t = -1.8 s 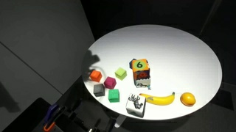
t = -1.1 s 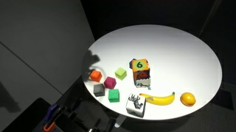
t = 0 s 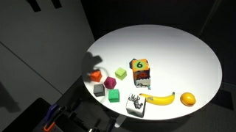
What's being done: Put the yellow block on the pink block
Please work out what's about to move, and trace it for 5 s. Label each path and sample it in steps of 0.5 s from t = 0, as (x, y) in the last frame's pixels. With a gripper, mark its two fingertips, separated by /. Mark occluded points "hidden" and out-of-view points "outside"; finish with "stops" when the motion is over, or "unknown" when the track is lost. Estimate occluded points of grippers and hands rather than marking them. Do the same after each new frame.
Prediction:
gripper: (58, 8)/(39, 12) (70, 17)/(52, 20) (83, 24)/(65, 25) (95, 31)/(78, 31) (97, 33)/(80, 33) (97, 34)/(80, 33) (99, 40)/(83, 39) (103, 44)/(88, 42) (105, 50)/(91, 48) (109, 59)/(95, 55) (115, 65)/(103, 60)

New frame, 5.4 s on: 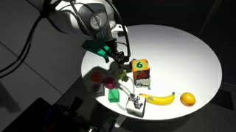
gripper: (120, 68)/(108, 63) (123, 70)/(111, 65) (125, 72)/(114, 66) (126, 72)/(115, 68) (126, 73)/(116, 68) (126, 74)/(116, 70) (126, 74)/(116, 70) (126, 74)/(116, 70) (126, 74)/(116, 70) (126, 75)/(116, 70) (124, 74)/(118, 72)

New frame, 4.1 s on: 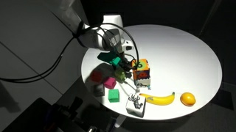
yellow-green block: (120, 74) (119, 72) (118, 71) (117, 69) (113, 71) (109, 72) (109, 73) (109, 74) (108, 76) stops
gripper: (126, 74)/(116, 70) (126, 75)/(116, 71) (123, 74)/(118, 71) (120, 69)/(114, 67) (116, 69)/(110, 66) (113, 71)/(106, 69) (113, 75)/(106, 73) (114, 75)/(107, 73) (113, 76)/(106, 74) stops

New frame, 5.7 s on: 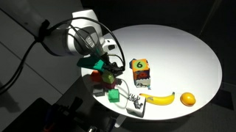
gripper: (115, 77)/(103, 75) (114, 74)/(101, 71) (112, 72)/(100, 69) (109, 70)/(97, 65) (106, 63)/(93, 58) (104, 52)/(91, 48) (100, 44)/(86, 40) (94, 38)/(80, 35) (87, 35)/(73, 31) (83, 34)/(68, 30) (84, 34)/(68, 31)

